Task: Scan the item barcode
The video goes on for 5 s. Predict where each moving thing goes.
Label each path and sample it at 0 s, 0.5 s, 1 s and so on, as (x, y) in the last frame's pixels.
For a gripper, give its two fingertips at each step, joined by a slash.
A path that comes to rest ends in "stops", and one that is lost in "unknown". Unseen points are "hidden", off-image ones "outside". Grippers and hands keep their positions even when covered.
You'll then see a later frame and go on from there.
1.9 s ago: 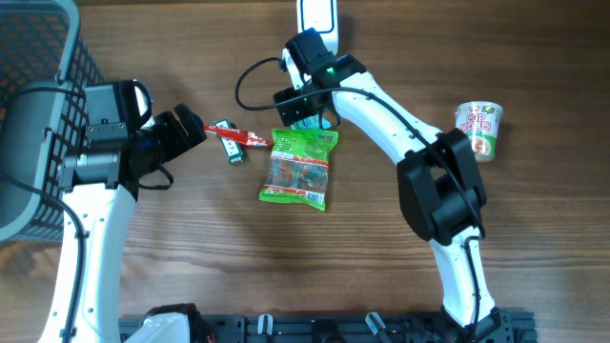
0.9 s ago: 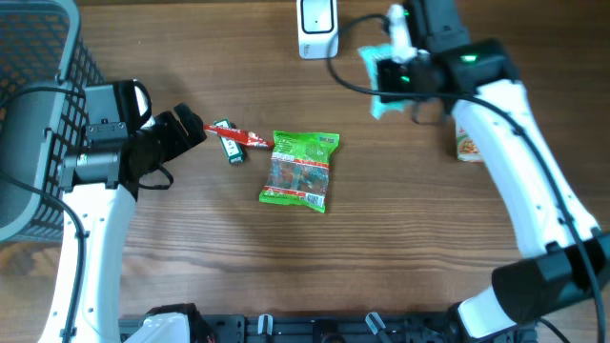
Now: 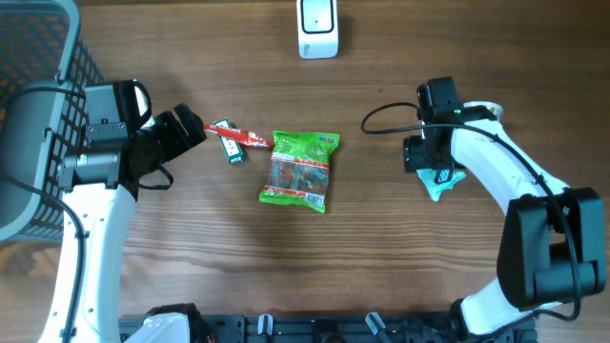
green snack bag: (299, 171) (299, 171) (299, 171) (299, 171) (299, 171) (299, 171) (291, 169) (317, 157) (347, 145) (347, 147) (342, 153)
red stick sachet: (238, 135) (238, 135) (238, 135) (238, 135) (238, 135) (238, 135) (231, 128) (231, 112) (234, 105) stops
robot's right gripper: (413, 161)/(449, 158) (386, 154)/(428, 150) (398, 163)/(430, 161) (372, 135)/(412, 134) (318, 149)/(350, 148) (308, 169)/(340, 172) (298, 169)/(323, 172) (326, 160)/(328, 160) (354, 140)/(355, 140) (361, 140)/(363, 141) (355, 147)/(356, 148)

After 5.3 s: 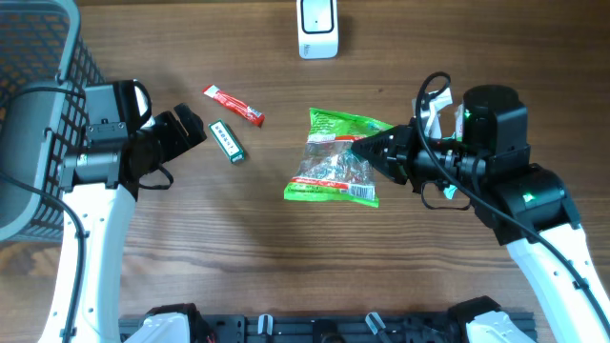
green snack bag: (338, 157) (351, 151) (342, 123) (301, 40) (266, 19) hidden (290, 6) (288, 12) (287, 9) (328, 74) (380, 156)
robot's right gripper: (355, 146)/(356, 147) (353, 146)/(354, 146) (350, 116)/(352, 115) (300, 30)/(302, 28) outside outside (293, 5)/(294, 3) (293, 5)/(294, 4) outside (338, 85)/(339, 84) (394, 142)/(395, 141)

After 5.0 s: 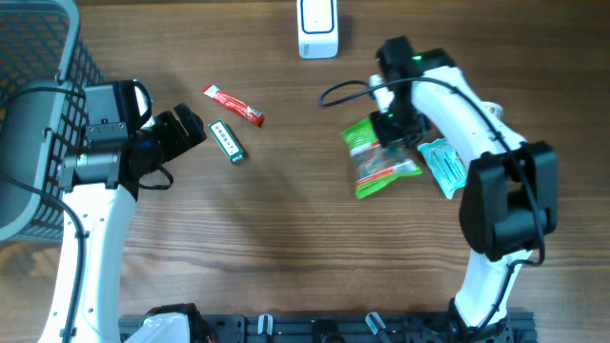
teal packet: (449, 168) (450, 168) (452, 169) (464, 170) (478, 171) stops
green snack bag: (380, 156) (393, 153) (405, 150) (422, 150) (440, 150) stops
red stick sachet: (234, 105) (234, 105) (234, 105) (234, 105) (234, 105) (234, 105) (234, 105) (240, 108) (293, 150) (306, 164) (307, 167)
cup noodles: (478, 131) (478, 131) (478, 131) (488, 131) (500, 132) stops
robot's right gripper: (394, 142)/(395, 141) (403, 136)/(440, 130) (352, 147)/(377, 142) (371, 154)/(396, 151) (244, 130)/(272, 109) (236, 118)/(265, 90) (236, 113)/(255, 93) (252, 115)/(253, 115) (317, 159)/(318, 159) (311, 168)/(343, 145) (290, 135)/(290, 135)

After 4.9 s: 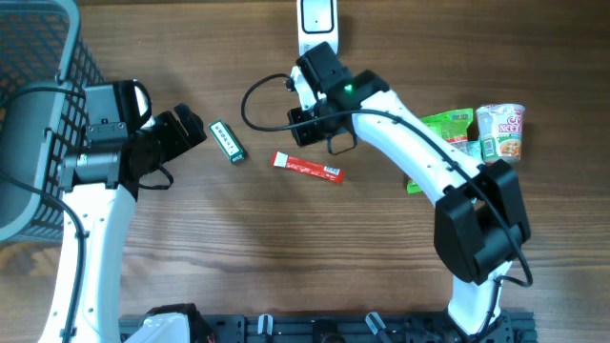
red stick sachet: (307, 167) (307, 167) (307, 169) (307, 174) (308, 178) (307, 179) (305, 179) (305, 179) (305, 180) (304, 178) (310, 169)
robot's right gripper: (296, 134)/(298, 133) (284, 152)/(284, 152) (289, 147)/(289, 147) (291, 178)/(294, 178) (310, 166)/(322, 165) (316, 179)/(330, 171) (317, 194)/(330, 186) (317, 194)/(330, 185) (314, 193)/(323, 186) (317, 197)/(329, 187) (322, 191)/(323, 191)

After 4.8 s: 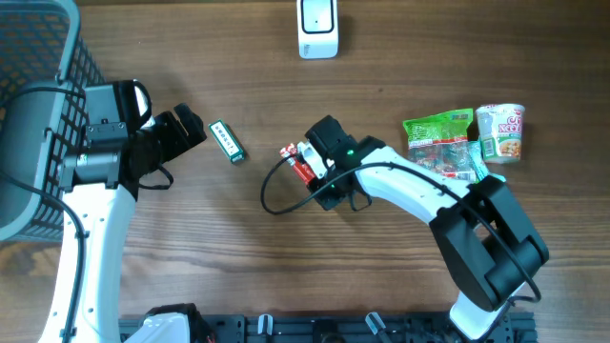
red stick sachet: (306, 173) (318, 160) (327, 127) hidden hidden (337, 16) (339, 30) (338, 44) (334, 38) (329, 33) hidden
robot's right gripper: (319, 195)/(326, 190) (335, 180)/(336, 179) (347, 153)/(348, 152) (340, 78)/(342, 77) (335, 23)/(336, 22) (352, 30)/(352, 29) (355, 44)/(355, 42) (351, 58)/(351, 57) (348, 56)/(348, 54) (345, 47)/(345, 45) (367, 107)/(369, 106)

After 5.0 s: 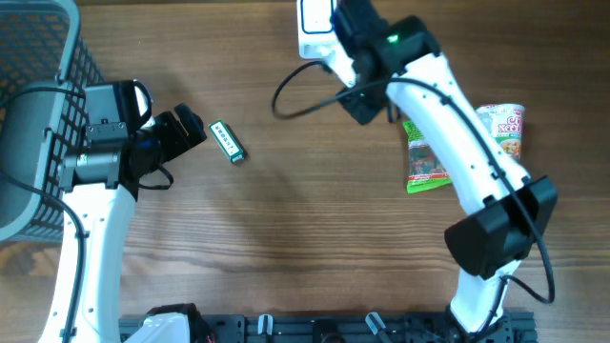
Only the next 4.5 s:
robot's right gripper: (367, 107)/(369, 106) (386, 165)/(400, 162) (341, 132)/(366, 128) (249, 141)/(272, 131) (221, 153)/(246, 138) (223, 158)/(239, 148) (256, 152)/(270, 145) (257, 143)/(279, 132) (234, 132)/(258, 124) (225, 134)/(248, 123)

